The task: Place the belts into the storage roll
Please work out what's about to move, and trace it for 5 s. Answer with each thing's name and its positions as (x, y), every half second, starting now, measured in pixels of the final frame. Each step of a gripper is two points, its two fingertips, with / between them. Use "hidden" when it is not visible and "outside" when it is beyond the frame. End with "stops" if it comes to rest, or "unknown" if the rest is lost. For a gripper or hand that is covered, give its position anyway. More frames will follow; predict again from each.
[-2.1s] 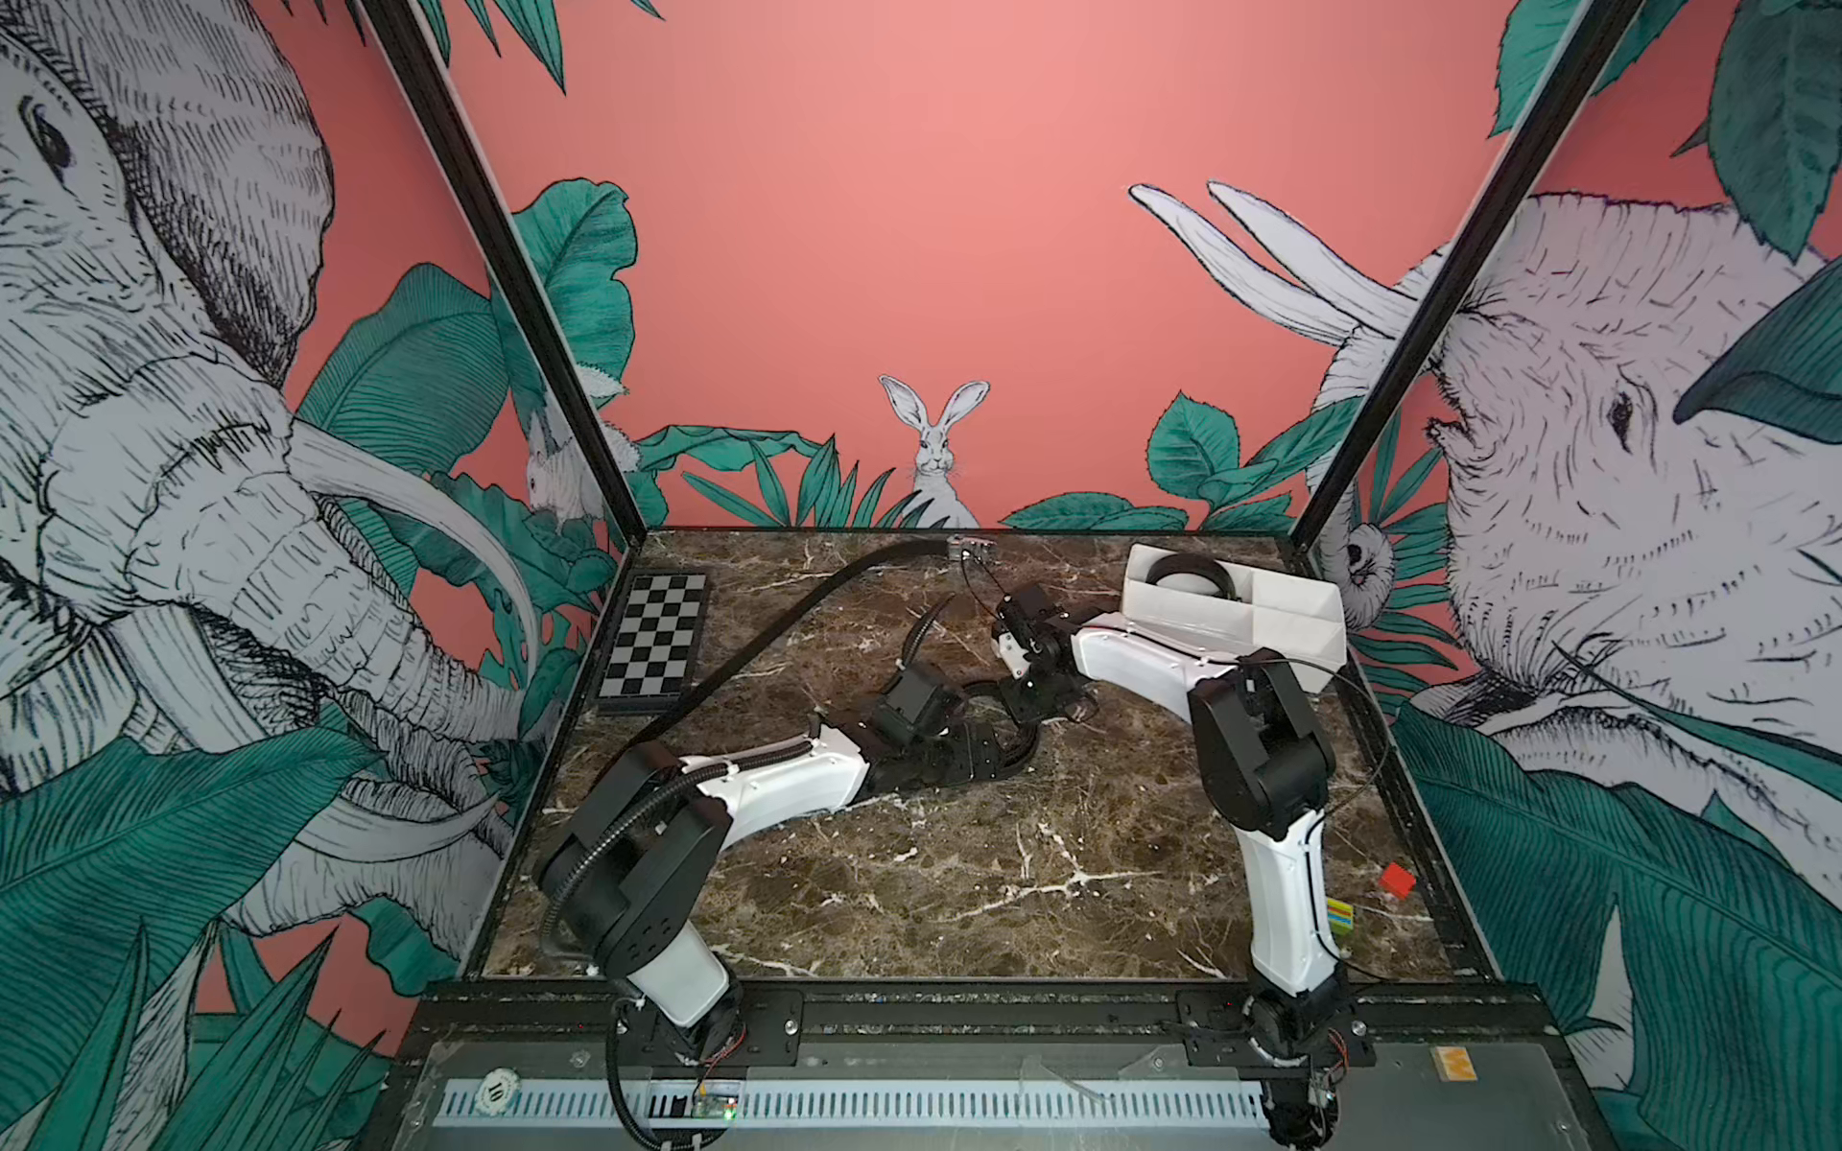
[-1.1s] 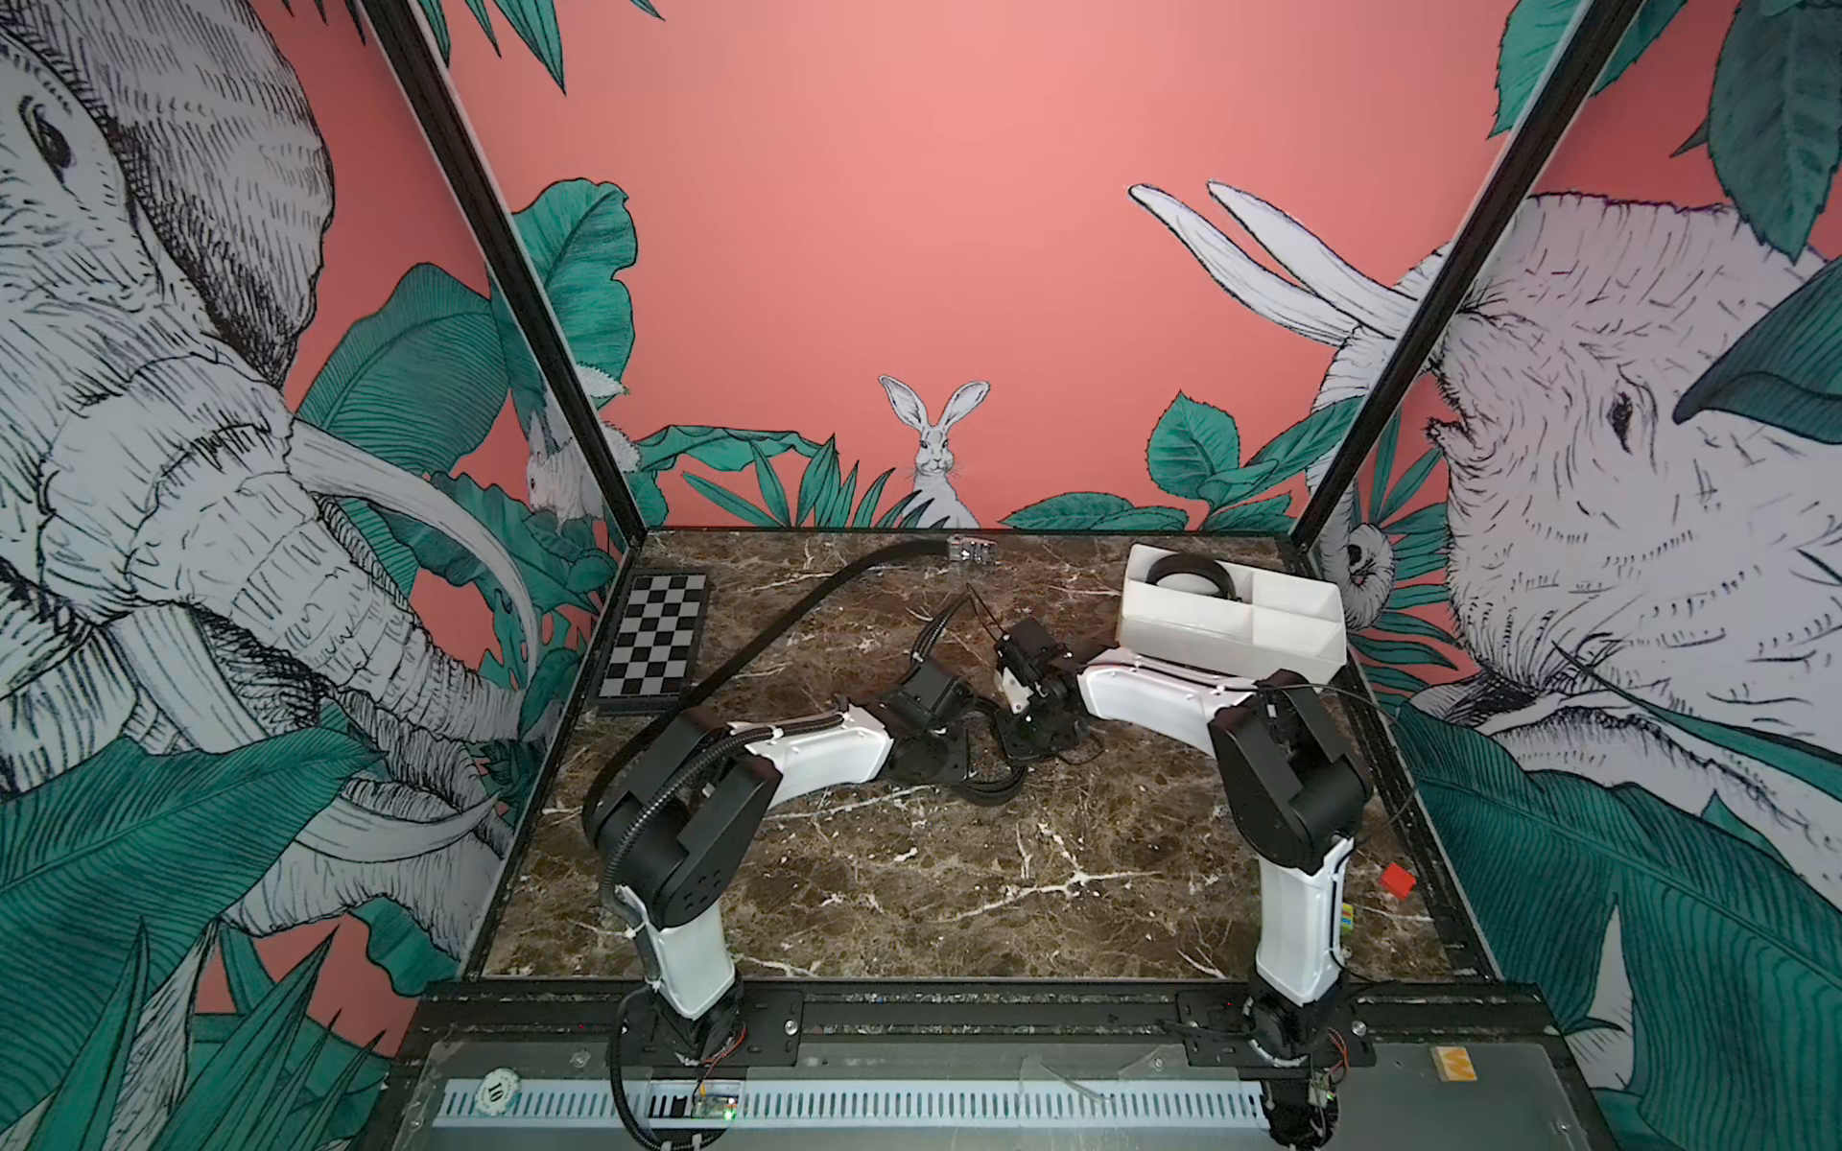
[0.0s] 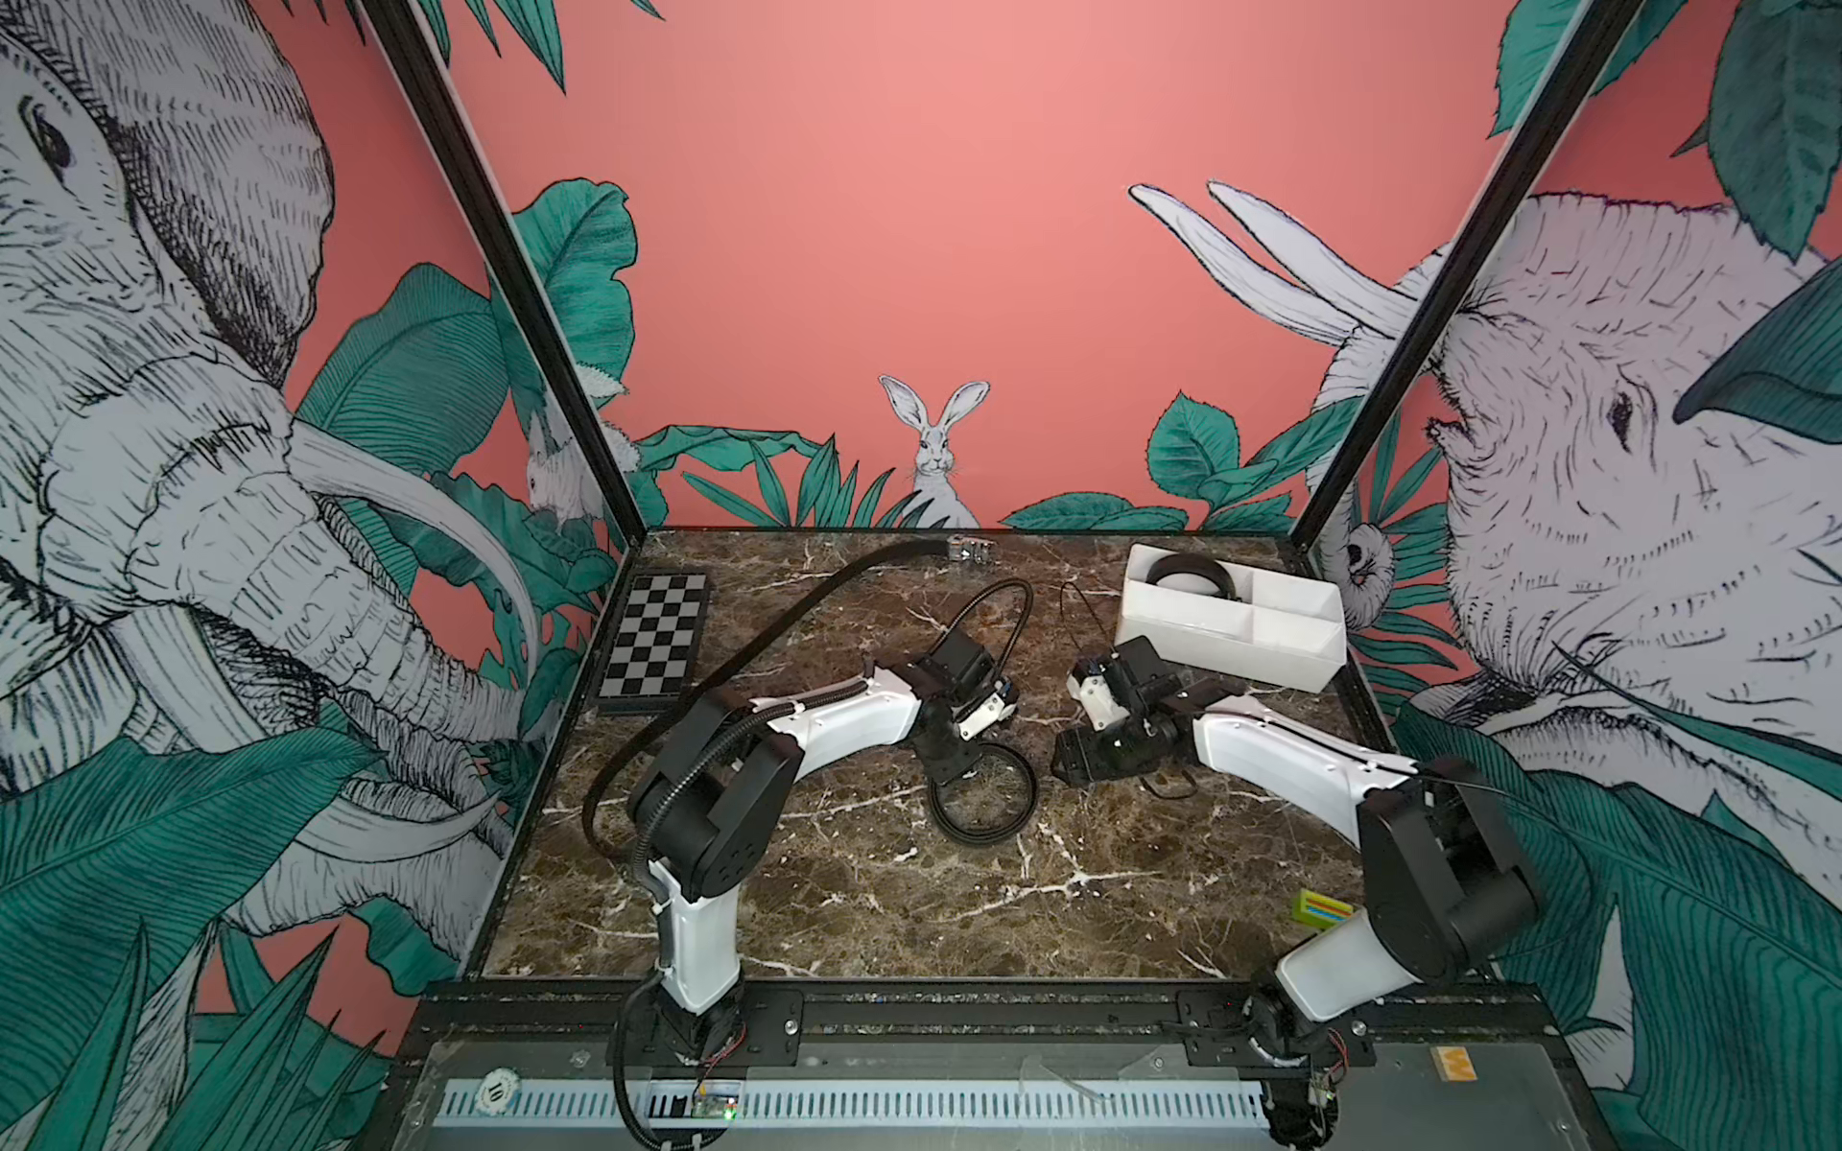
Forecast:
right gripper: (1059, 780)/(1053, 751) (1066, 734)/(1060, 706) (1044, 732)/(1042, 705) (1034, 758)/(1031, 734) (1048, 779)/(1044, 749) (1062, 797)/(1056, 760) (1036, 786)/(1033, 751) (1039, 791)/(1036, 757) stops

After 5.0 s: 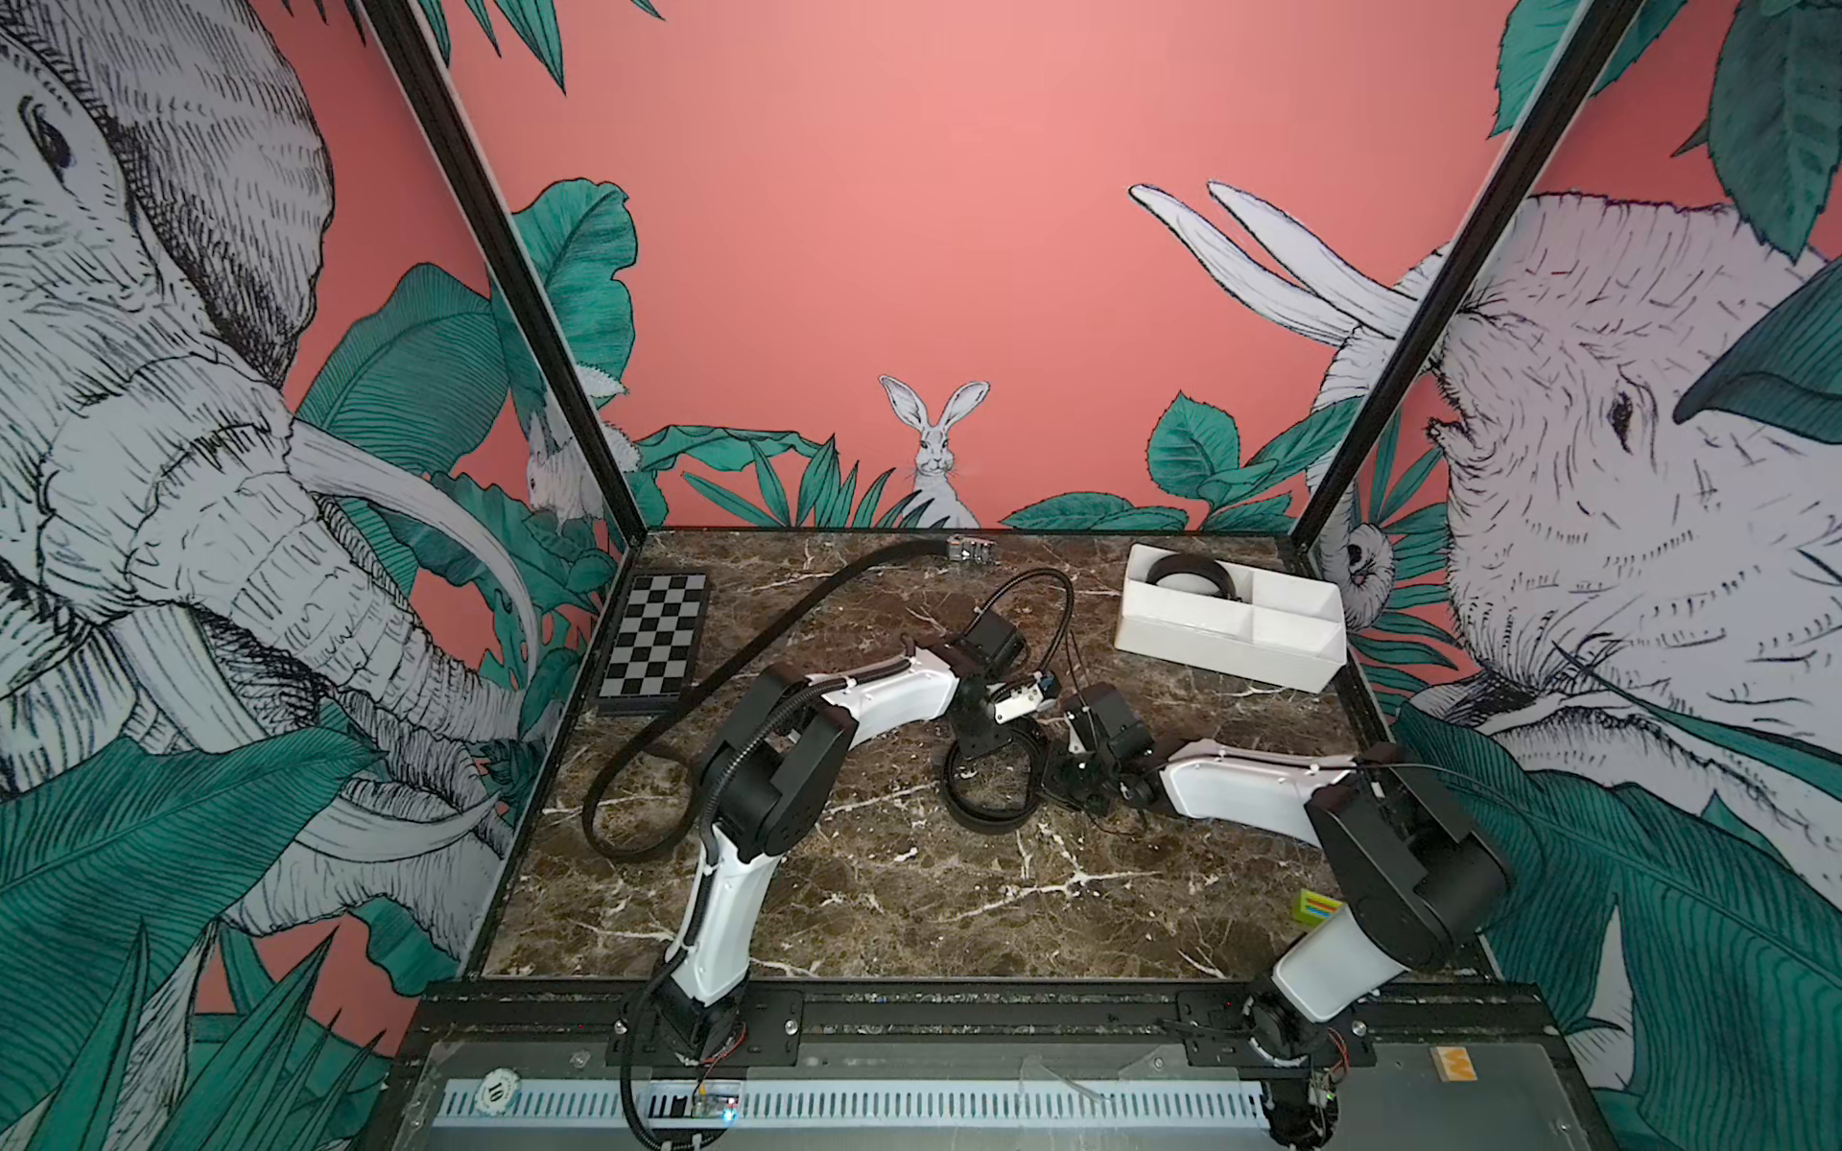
left gripper: (970, 754)/(990, 748) (987, 722)/(1010, 714) (975, 752)/(997, 741) (964, 782)/(984, 769) (959, 786)/(979, 772) stops
right gripper: (1050, 791)/(1048, 765) (1056, 800)/(1053, 774) (1058, 801)/(1055, 775) (1059, 803)/(1056, 777) (1073, 796)/(1068, 765) (1056, 737)/(1050, 703) (1041, 718)/(1033, 685) (1043, 730)/(1032, 702) (1048, 747)/(1035, 723) (1050, 759)/(1036, 736) (1065, 780)/(1048, 754)

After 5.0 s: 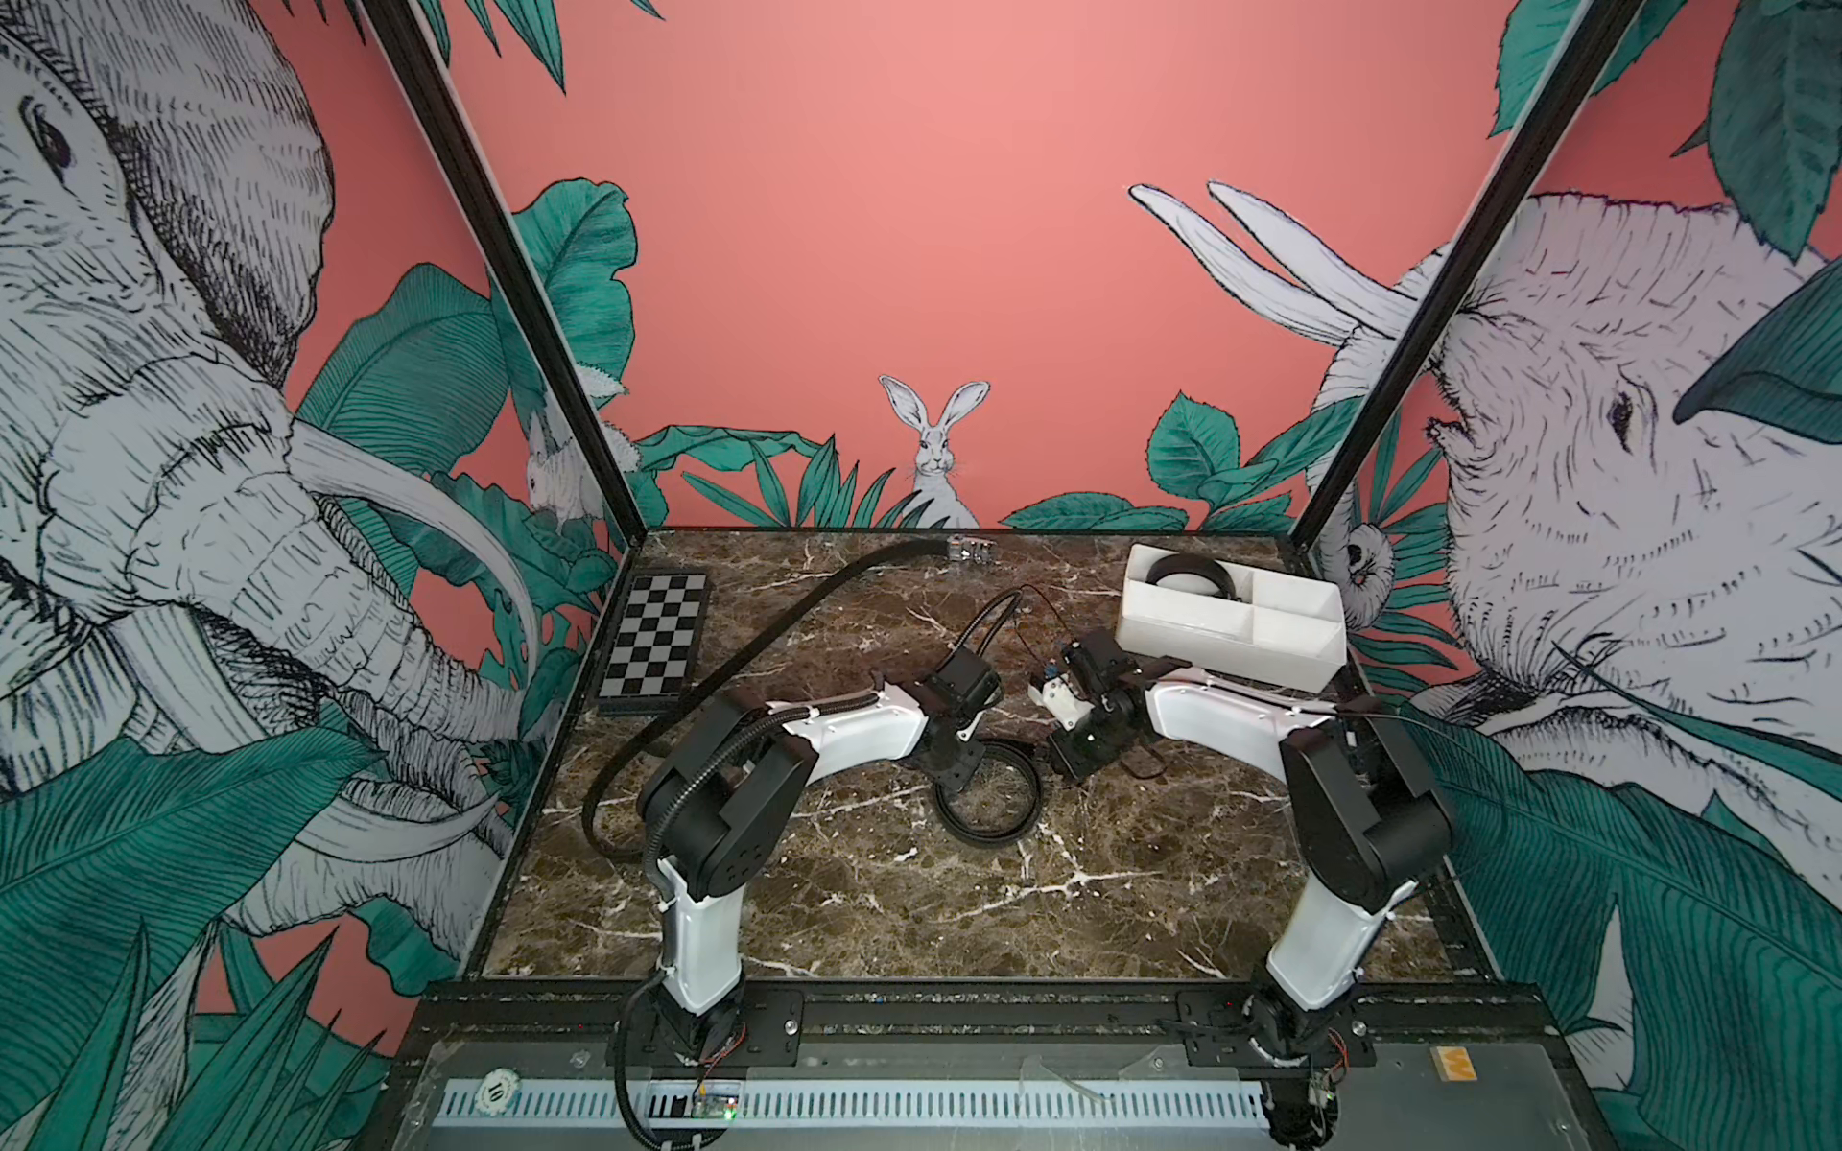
coiled black belt: (987, 788) (983, 766) (981, 755) (979, 753) (978, 754) (978, 751) (993, 760) (1067, 694) (1136, 619) (1162, 582) (1177, 579)
left gripper: (947, 786)/(967, 771) (941, 765)/(961, 753) (939, 756)/(959, 745) (940, 755)/(960, 743) (941, 754)/(961, 742) (935, 751)/(953, 737) (935, 760)/(950, 740) (954, 738)/(959, 702) (944, 757)/(947, 716) stops
right gripper: (1065, 780)/(1048, 754) (1077, 792)/(1062, 768) (1067, 789)/(1055, 767) (1043, 775)/(1032, 754) (1025, 768)/(1016, 748) (1016, 763)/(1007, 742) (1027, 771)/(1019, 751) (1102, 714)/(1093, 692) (1167, 646)/(1159, 623) (1194, 618)/(1186, 595) (1209, 621)/(1202, 598)

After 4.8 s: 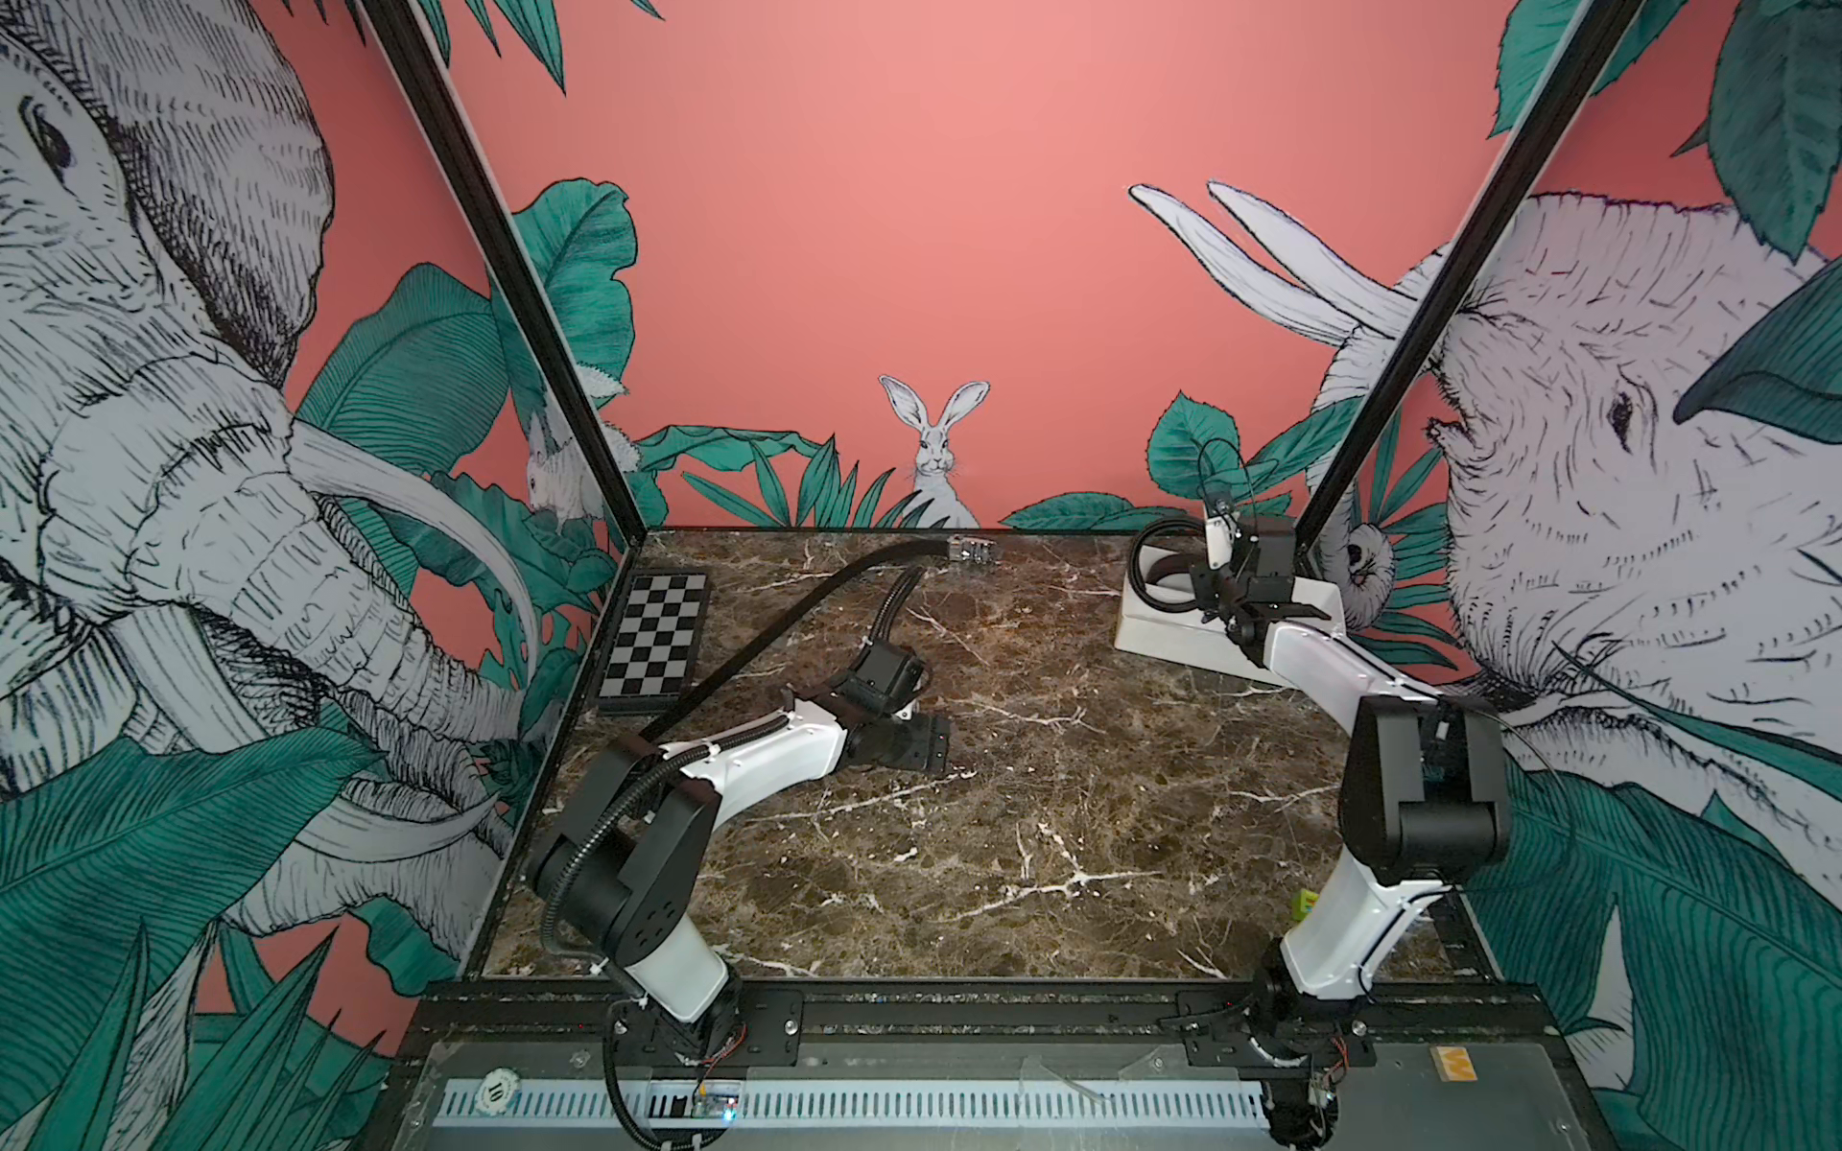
long dark belt with silver buckle: (728, 676) (728, 676) (728, 676) (728, 676) (728, 676) (728, 676) (728, 676) (728, 676) (768, 672) (811, 666) (853, 661)
left gripper: (944, 768)/(947, 725) (944, 768)/(947, 722) (944, 768)/(947, 722) (944, 763)/(947, 719) (862, 745)/(865, 702) (769, 744)/(775, 703) (648, 803)/(669, 772) (618, 837)/(637, 814) (665, 825)/(682, 805) (725, 791)/(741, 773) (784, 758)/(799, 742)
right gripper: (1212, 613)/(1203, 590) (1206, 633)/(1200, 610) (1209, 645)/(1203, 619) (1220, 645)/(1215, 613) (1158, 688)/(1151, 648) (1098, 725)/(1090, 679) (1059, 734)/(1049, 688) (1056, 737)/(1045, 691) (1058, 745)/(1046, 700) (1036, 755)/(1024, 719) (1013, 766)/(1002, 739)

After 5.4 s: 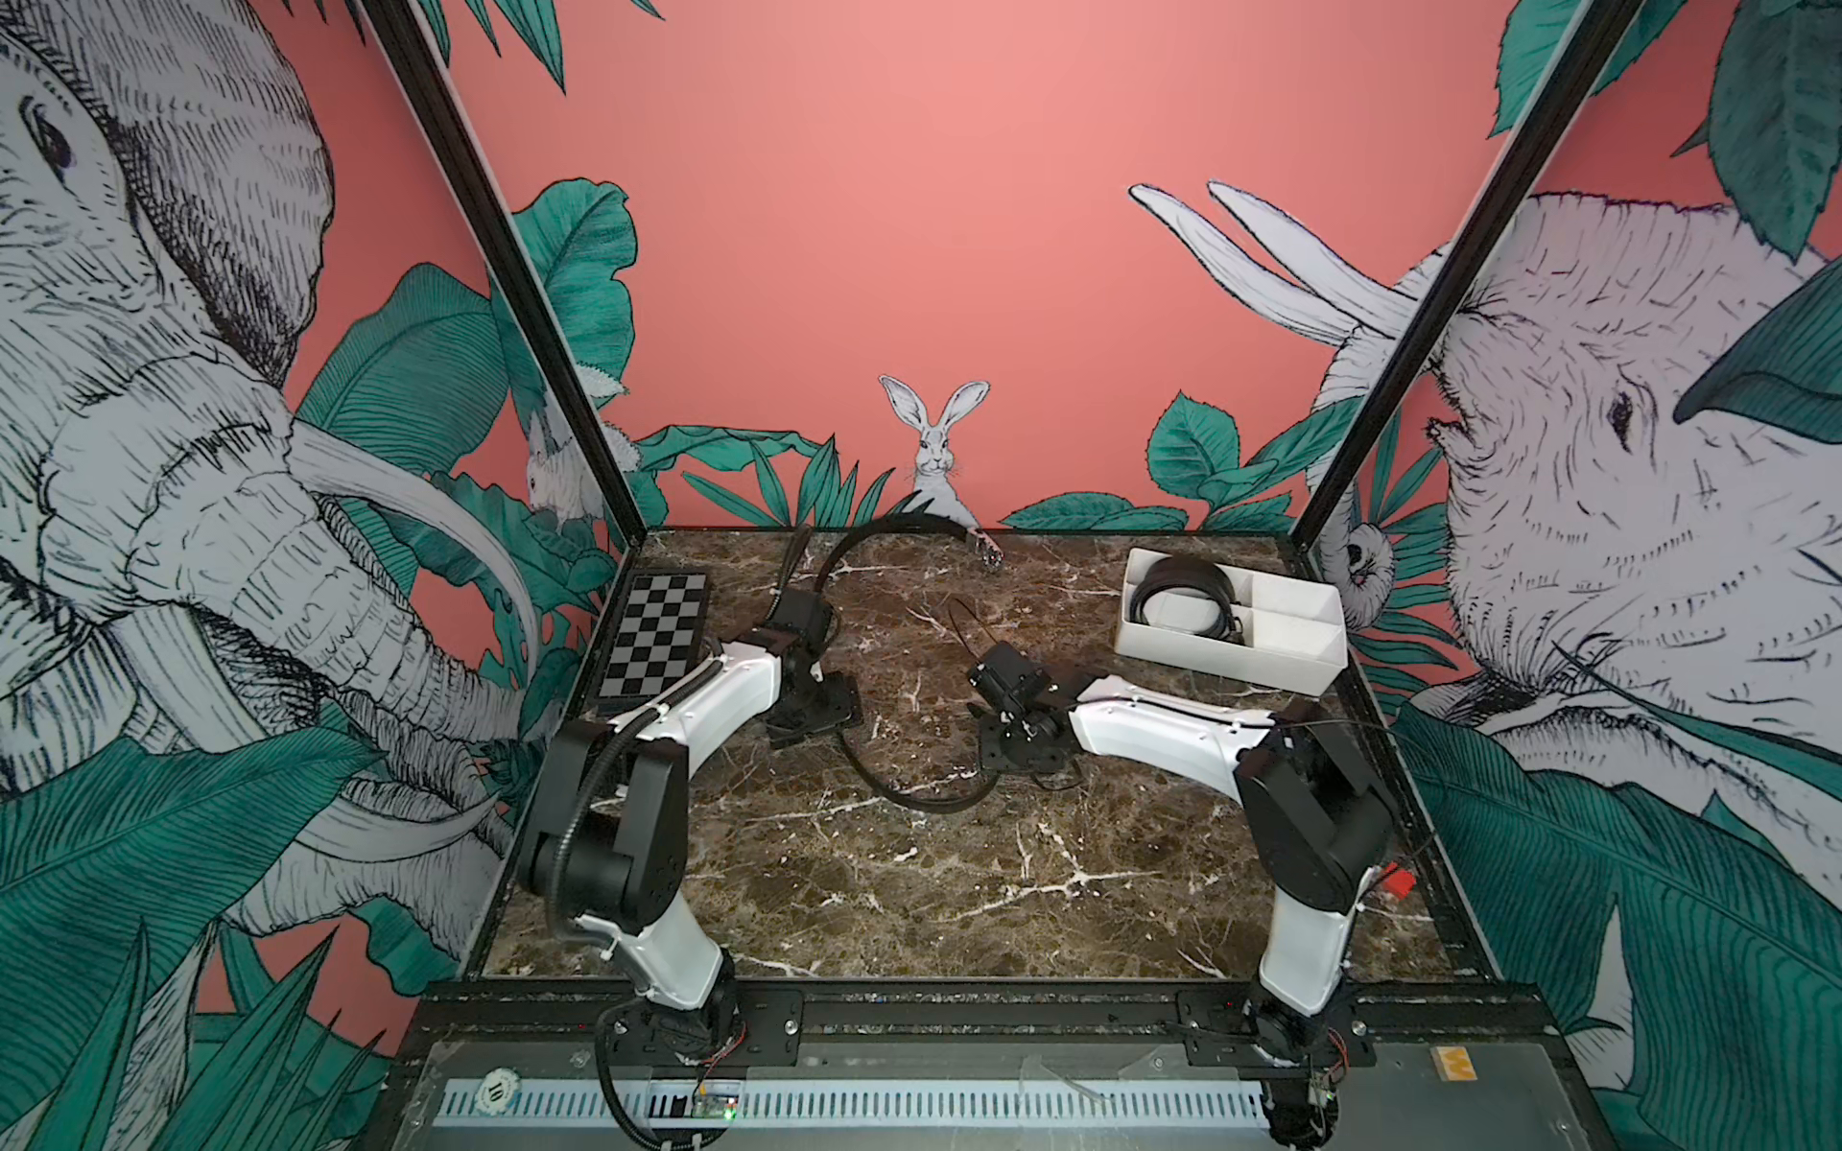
long dark belt with silver buckle: (887, 656) (909, 686) (922, 737) (927, 774) (921, 771) (921, 771) (926, 753) (922, 746) (927, 747) (943, 741) (961, 738)
left gripper: (832, 731)/(846, 716) (844, 691)/(864, 683) (874, 725)/(897, 714) (878, 752)/(902, 738) (906, 798)/(931, 771) (911, 834)/(937, 814) (900, 856)/(924, 834) (882, 872)/(905, 851) (873, 861)/(896, 842) (871, 824)/(894, 808) (869, 783)/(892, 774)
right gripper: (996, 774)/(984, 754) (1003, 802)/(988, 782) (998, 828)/(980, 810) (983, 849)/(961, 827) (1007, 745)/(996, 710) (1011, 726)/(1005, 689) (980, 675)/(977, 638) (895, 662)/(889, 629) (920, 687)/(910, 663) (993, 719)/(976, 703) (1035, 782)/(1018, 767)

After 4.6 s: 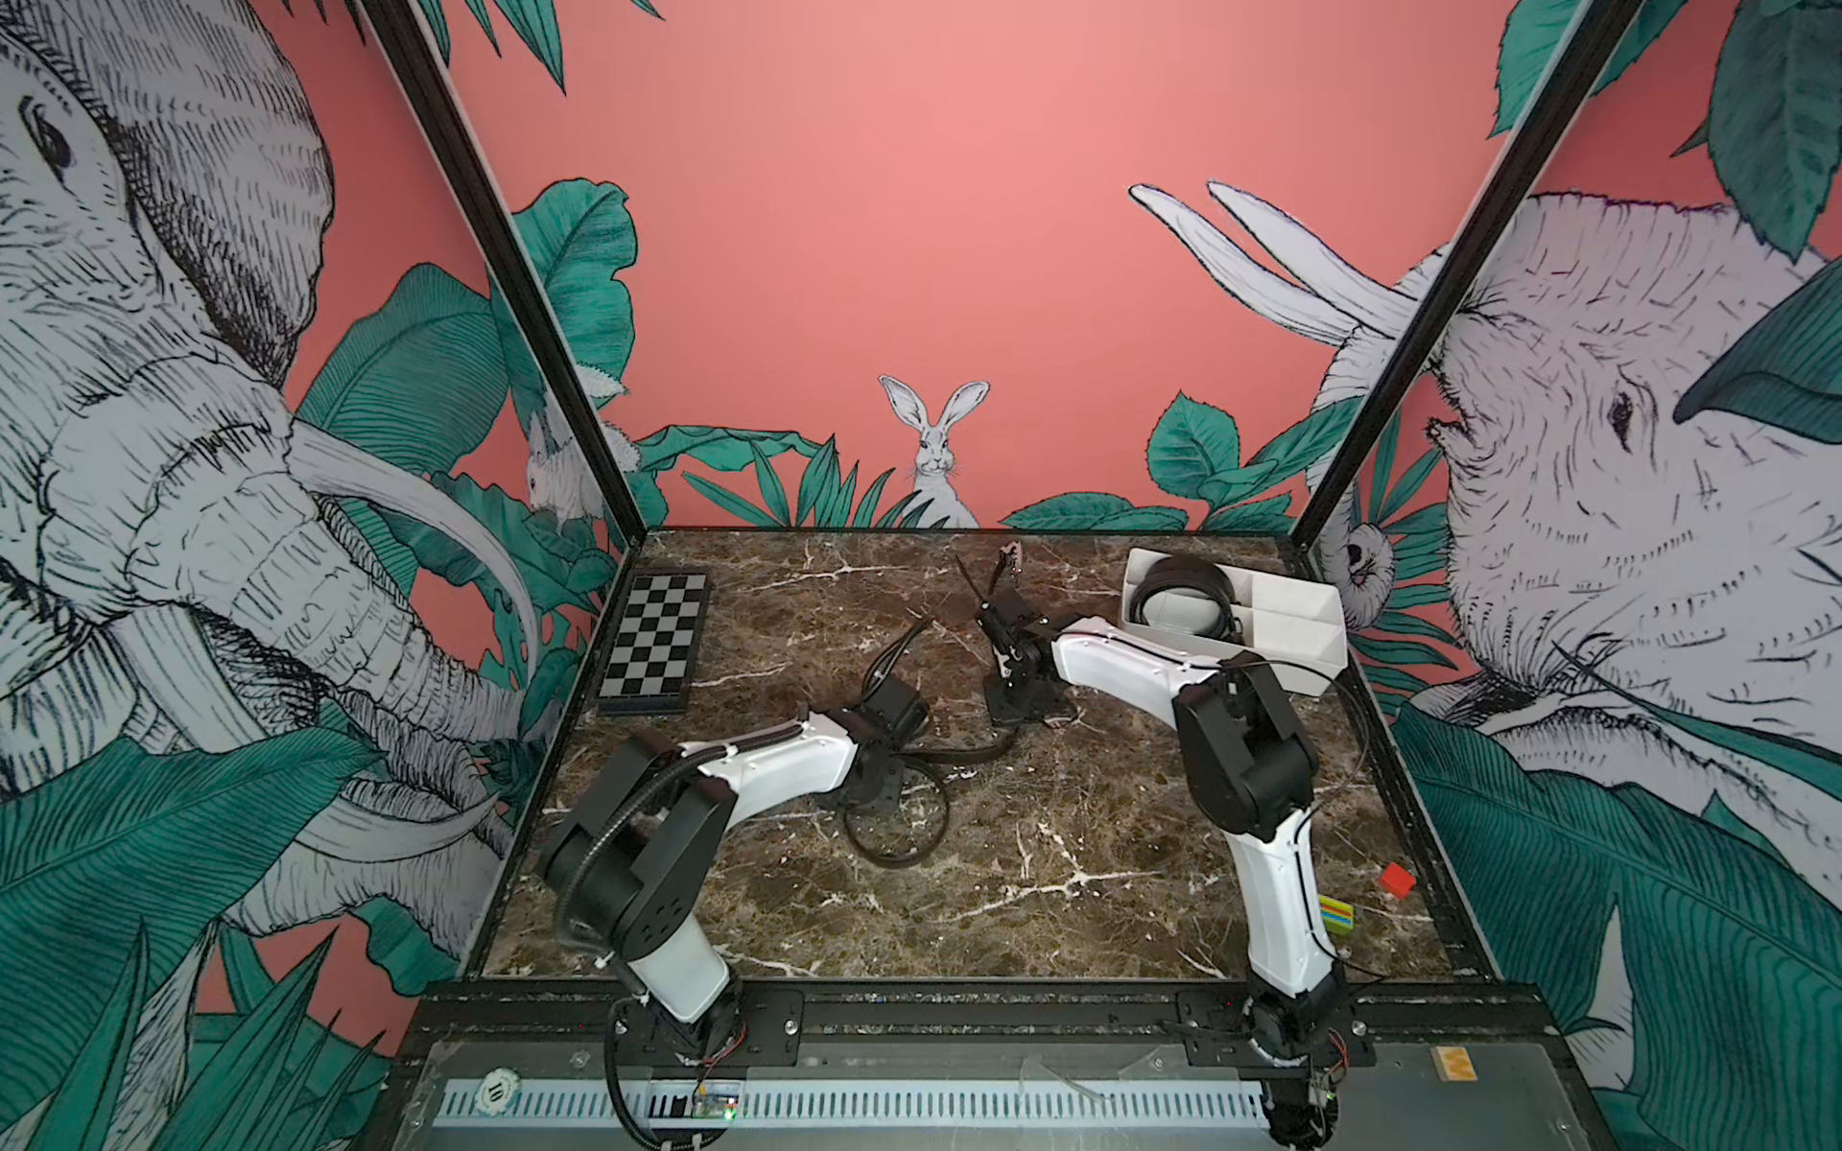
long dark belt with silver buckle: (950, 737) (964, 739) (967, 744) (956, 747) (940, 745) (940, 738) (955, 752) (974, 760) (1002, 752) (1012, 753) (979, 735)
left gripper: (872, 809)/(895, 794) (868, 777)/(891, 769) (865, 755)/(888, 749) (867, 727)/(890, 721) (867, 701)/(890, 695) (868, 686)/(891, 681) (876, 670)/(899, 665) stops
right gripper: (1013, 725)/(996, 711) (1041, 796)/(1023, 781) (1040, 833)/(1022, 819) (988, 847)/(969, 831) (950, 829)/(930, 806) (976, 777)/(956, 748) (961, 807)/(939, 782) (977, 831)/(956, 808) (1066, 890)/(1039, 860) (1124, 910)/(1102, 883) (1047, 879)/(1026, 865)

